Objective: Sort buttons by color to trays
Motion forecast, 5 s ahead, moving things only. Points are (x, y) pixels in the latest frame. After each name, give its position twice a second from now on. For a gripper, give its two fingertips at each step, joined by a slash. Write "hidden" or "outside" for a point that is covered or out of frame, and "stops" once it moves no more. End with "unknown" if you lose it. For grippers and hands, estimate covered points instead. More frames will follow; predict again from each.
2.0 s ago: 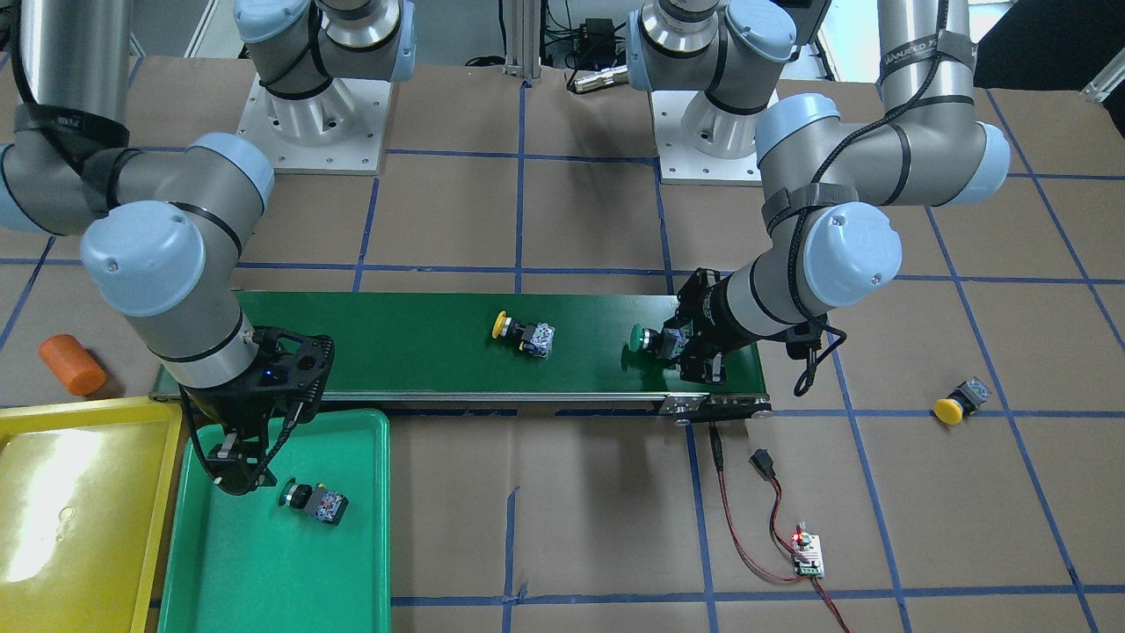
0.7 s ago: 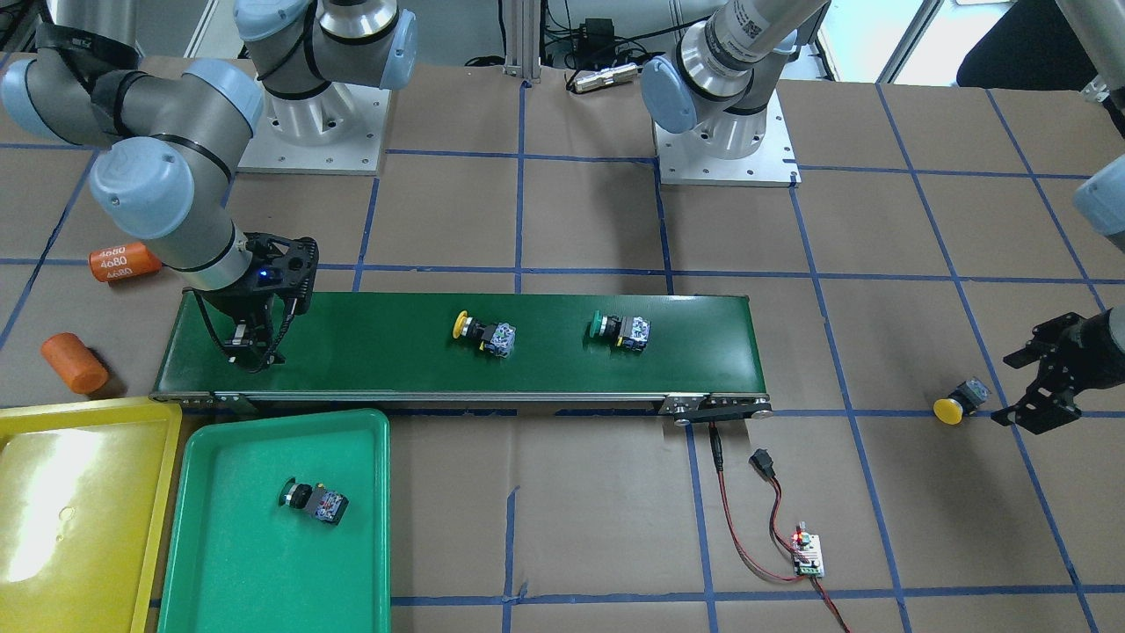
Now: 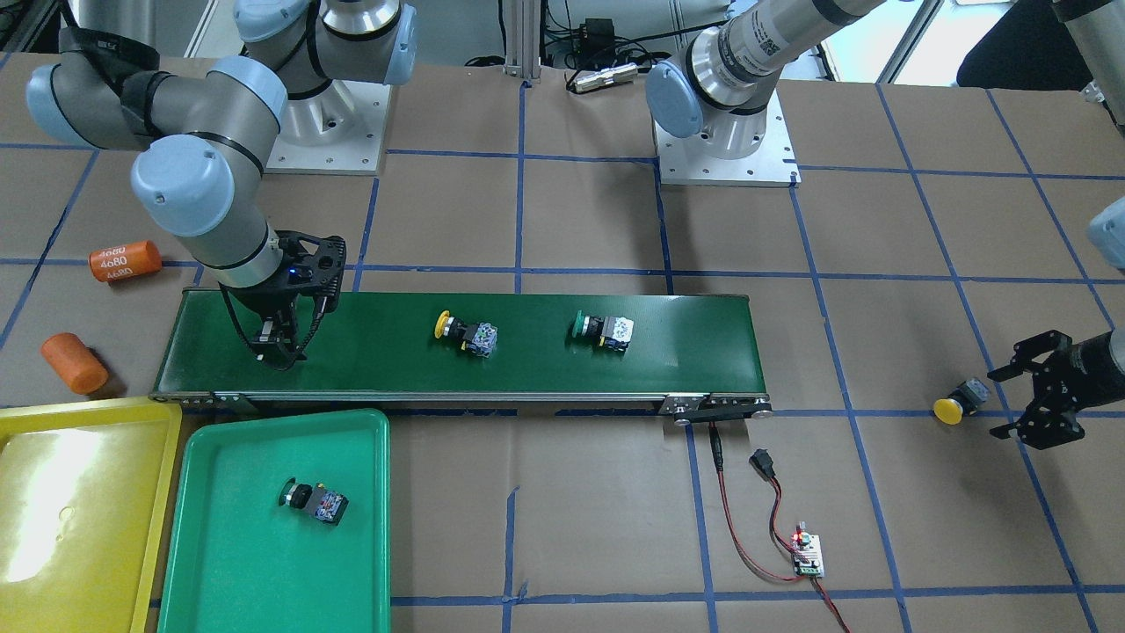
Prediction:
yellow push button: (468, 334) (454, 334) (440, 334) (427, 334) (413, 334) (398, 334) (384, 334) (370, 334) (356, 334) (294, 358) (196, 402)
green push button: (603, 329) (590, 329) (578, 329) (566, 329) (552, 329) (537, 329) (523, 329) (508, 329) (493, 329) (479, 329) (464, 329)
yellow push button: (962, 401) (962, 401) (962, 401) (962, 401) (959, 403) (955, 405) (952, 407) (917, 394) (870, 374) (777, 354) (701, 346)
robot's left gripper: (990, 382)/(992, 431) (969, 376)/(971, 429) (972, 377)/(975, 427) (972, 376)/(976, 426) (960, 373)/(964, 423) (952, 376)/(956, 422) (948, 392)/(949, 421) (954, 393)/(954, 422) (890, 362)/(887, 392) (763, 328)/(755, 356) (692, 336)/(678, 360)
robot's right gripper: (312, 297)/(301, 356) (337, 293)/(329, 351) (344, 293)/(334, 350) (346, 298)/(334, 356) (348, 300)/(330, 357) (353, 299)/(326, 354) (355, 296)/(327, 350) (357, 296)/(330, 351) (346, 307)/(324, 348) (316, 334)/(306, 360) (196, 388)/(184, 419)

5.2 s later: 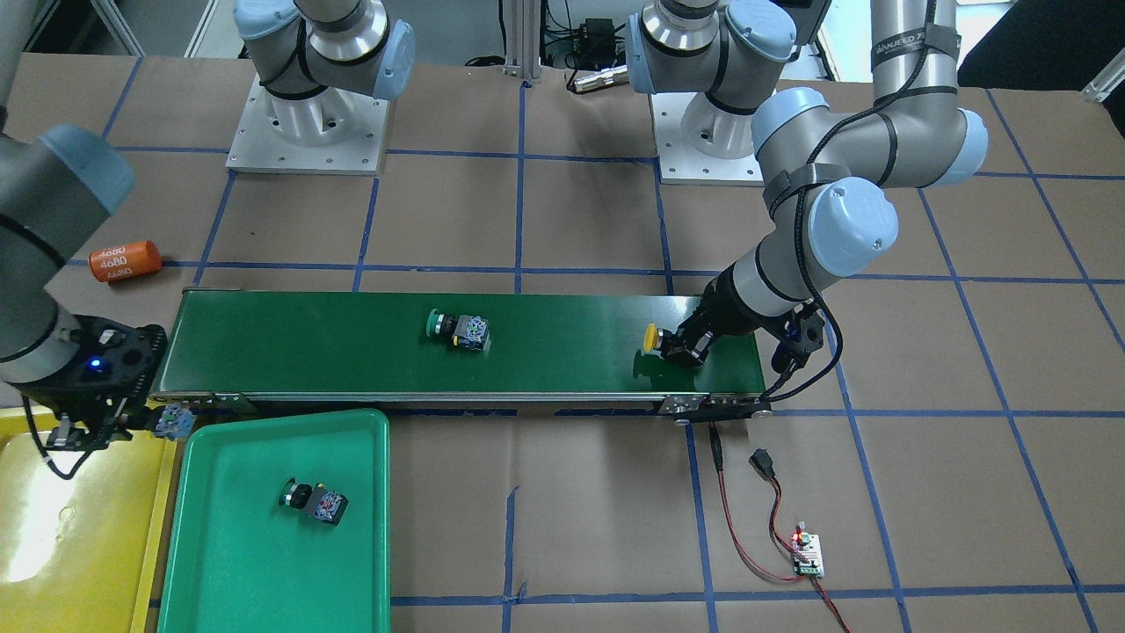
yellow push button: (160, 418) (108, 447) stops
green push button: (459, 329) (444, 329) (432, 329) (418, 329) (400, 329) (384, 329) (370, 329) (355, 329) (309, 384) (246, 470) (232, 497)
yellow push button: (673, 343) (659, 349) (650, 350) (638, 350) (619, 350) (604, 350) (592, 350) (581, 350) (566, 350) (549, 350) (537, 350)
robot's left gripper: (682, 334)/(668, 358) (692, 317)/(670, 360) (736, 295)/(703, 338) (801, 245)/(750, 281) (851, 200)/(778, 223) (863, 190)/(780, 201) (853, 181)/(771, 190) (845, 185)/(765, 194) (841, 180)/(762, 189) (824, 212)/(744, 218) (803, 247)/(715, 254)
robot's right gripper: (144, 405)/(132, 435) (86, 414)/(70, 458) (100, 361)/(76, 428) (177, 299)/(160, 362) (260, 289)/(248, 351) (329, 294)/(320, 353) (350, 295)/(340, 353) (339, 313)/(334, 342) (292, 367)/(287, 395) (207, 420)/(192, 461) (202, 378)/(175, 451)

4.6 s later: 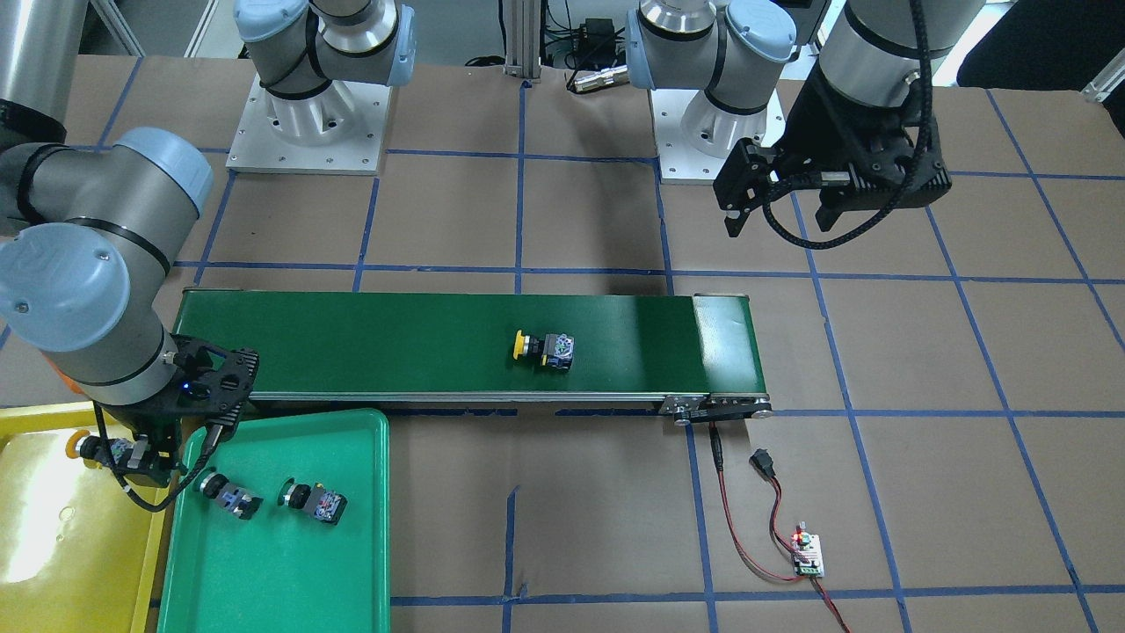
yellow push button: (545, 350) (533, 350) (520, 350) (506, 350) (492, 350) (478, 350) (464, 350) (449, 350) (433, 350) (419, 350) (406, 350)
robot's left gripper: (817, 226)/(734, 231) (802, 251)/(714, 258) (791, 255)/(702, 265) (792, 253)/(703, 263) (792, 240)/(702, 248) (799, 193)/(710, 194) (792, 190)/(705, 194) stops
robot's right gripper: (204, 409)/(181, 467) (209, 356)/(184, 427) (286, 300)/(271, 357) (307, 297)/(296, 351) (311, 302)/(299, 356) (323, 313)/(313, 367) (337, 312)/(327, 366) (364, 308)/(357, 362) (380, 309)/(375, 362) (385, 320)/(380, 373) (386, 324)/(381, 374)

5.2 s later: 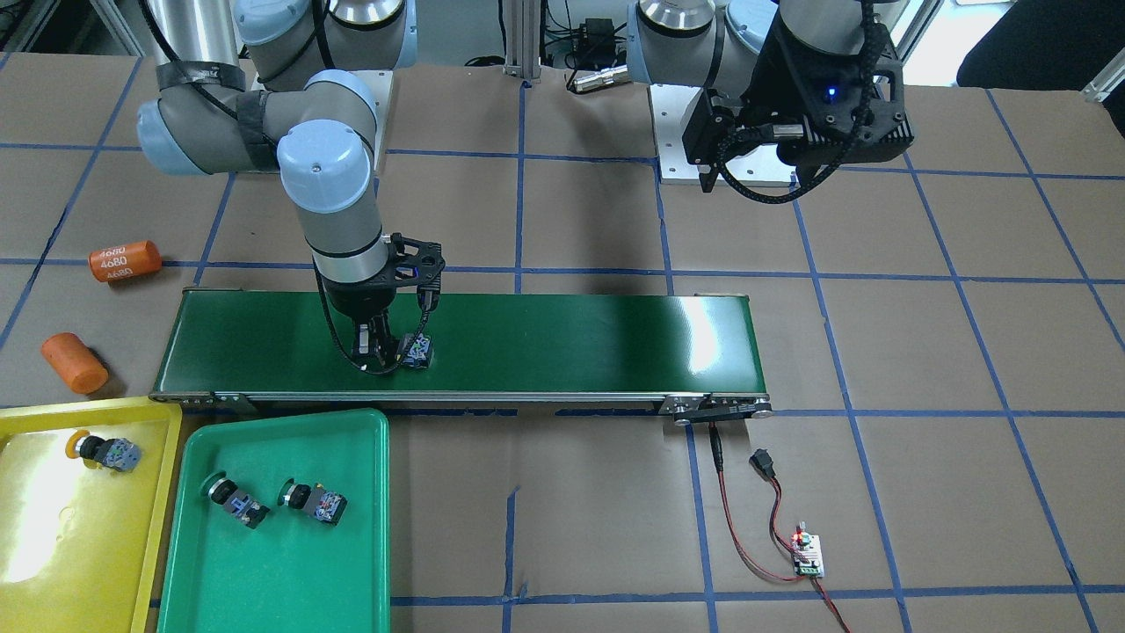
yellow push button: (401, 350) (305, 395) (210, 440) (129, 479) (89, 503) (74, 512) stops
robot's left gripper: (796, 182)/(708, 187) (797, 179)/(710, 184) (793, 172)/(705, 174) (794, 167)/(705, 164) (792, 169)/(704, 166) (790, 170)/(702, 167) (799, 159)/(710, 157) (811, 157)/(722, 156) stops
robot's right gripper: (383, 335)/(381, 370) (358, 359)/(356, 382) (238, 426)/(226, 455) (104, 468)/(90, 499) (72, 451)/(42, 509) (114, 365)/(69, 441) (277, 277)/(221, 345) (381, 207)/(310, 259) (387, 168)/(300, 203) (378, 136)/(283, 158) (373, 152)/(274, 171)

